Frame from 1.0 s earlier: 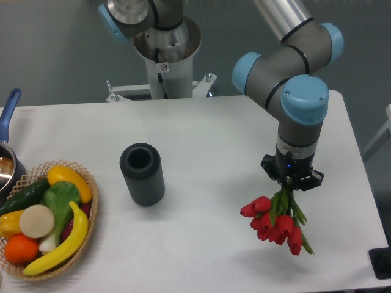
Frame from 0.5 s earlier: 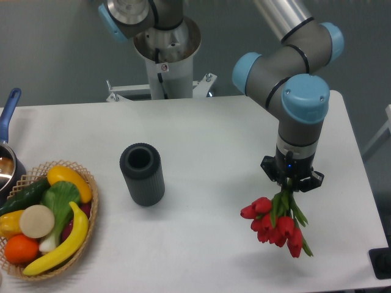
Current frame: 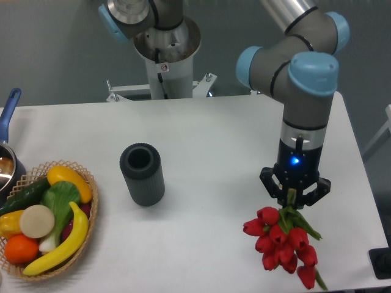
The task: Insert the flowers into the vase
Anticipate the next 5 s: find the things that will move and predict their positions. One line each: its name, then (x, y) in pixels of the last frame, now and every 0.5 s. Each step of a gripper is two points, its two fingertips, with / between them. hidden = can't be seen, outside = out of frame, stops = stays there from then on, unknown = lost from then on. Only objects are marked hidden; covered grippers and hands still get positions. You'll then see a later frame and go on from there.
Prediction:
red tulip bouquet: (284, 240) (221, 248) (146, 216) (135, 158) (133, 112) (129, 106) (124, 112) (124, 126) (127, 144) (125, 152) (134, 156)
gripper: (293, 213)/(292, 213) (226, 231)/(225, 231) (149, 213)/(147, 212) (141, 163)/(140, 162) (134, 127)/(132, 126) (132, 128)/(130, 125) (130, 133)/(127, 130) (129, 142)/(124, 135) (138, 160)/(128, 148) (152, 166)/(127, 137) (160, 165)/(134, 138)

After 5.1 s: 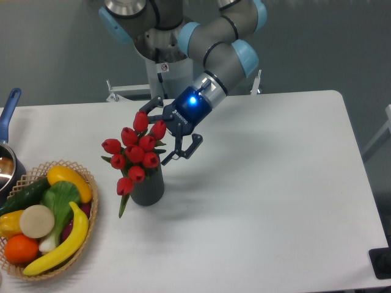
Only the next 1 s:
gripper: (162, 163)/(136, 137) (200, 146)/(168, 127) (268, 144)/(233, 135)

